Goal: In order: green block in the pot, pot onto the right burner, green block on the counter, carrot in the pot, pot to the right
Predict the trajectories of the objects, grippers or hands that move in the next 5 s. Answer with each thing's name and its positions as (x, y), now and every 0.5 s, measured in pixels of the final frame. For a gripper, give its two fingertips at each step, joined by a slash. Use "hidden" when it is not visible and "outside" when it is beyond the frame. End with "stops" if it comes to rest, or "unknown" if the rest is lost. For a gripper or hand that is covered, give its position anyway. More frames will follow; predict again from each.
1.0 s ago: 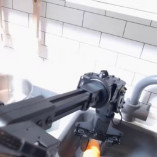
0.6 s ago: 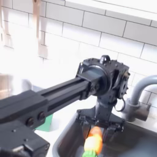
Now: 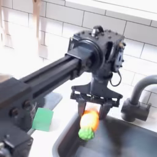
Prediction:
orange toy carrot: (89, 124) (72, 108) (55, 93) (40, 80) (27, 73) (18, 79) (11, 89) (5, 98) (2, 97) (8, 98) (15, 100)
silver metal pot: (7, 96) (7, 96) (7, 96) (7, 96) (7, 96) (7, 96) (7, 96) (7, 96) (7, 96) (8, 97) (13, 99)
black robot gripper: (80, 116)/(101, 119) (63, 101)/(84, 104) (47, 87)/(67, 89) (31, 75)/(51, 78) (17, 68)/(38, 71) (10, 71)/(32, 74) (6, 78)/(30, 81) (4, 85)/(26, 88) (10, 94)/(18, 95) (16, 99)/(21, 100) (22, 103)/(26, 104)

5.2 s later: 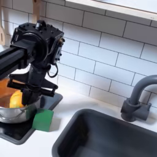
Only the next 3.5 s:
orange toy carrot: (17, 101) (16, 103) (23, 107) (24, 109) (25, 111) (26, 113) (23, 113) (13, 112)
silver metal pot: (14, 100) (18, 102) (21, 105) (24, 108) (23, 110) (22, 112) (20, 112) (20, 112)
green block: (43, 119) (46, 121) (50, 124) (54, 126) stops
black robot gripper: (24, 105)/(28, 106) (26, 108)/(31, 109) (28, 111)/(34, 112) (32, 114)/(37, 115) (33, 115)/(40, 117) (32, 113)/(44, 115) (29, 95)/(56, 100) (27, 82)/(55, 86)

